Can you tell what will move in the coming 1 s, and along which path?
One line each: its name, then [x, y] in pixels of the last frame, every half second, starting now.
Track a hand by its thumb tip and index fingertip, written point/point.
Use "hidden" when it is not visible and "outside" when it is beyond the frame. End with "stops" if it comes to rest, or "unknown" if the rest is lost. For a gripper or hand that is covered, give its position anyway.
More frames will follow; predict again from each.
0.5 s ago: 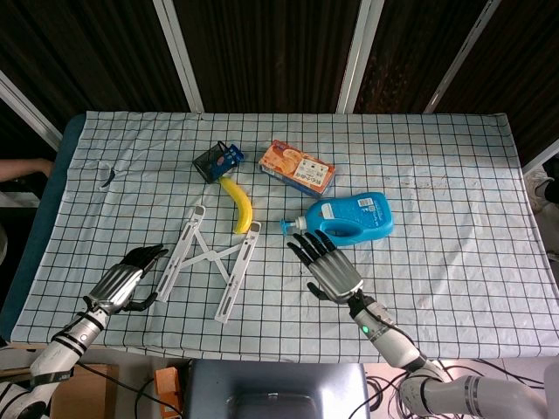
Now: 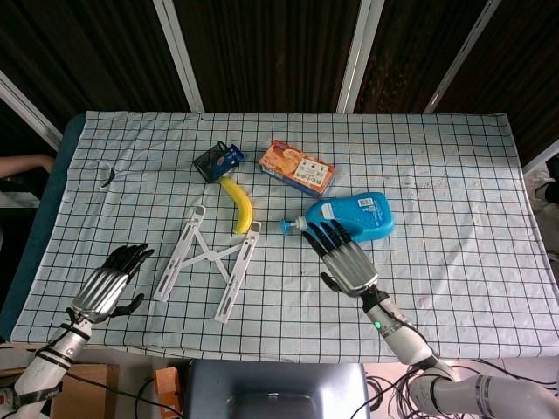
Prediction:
left robot hand: [142, 295]/[154, 251] [99, 334]/[106, 289] [84, 351]/[88, 305]
right robot hand: [321, 274]/[303, 232] [373, 259]/[362, 217] [389, 255]/[380, 211]

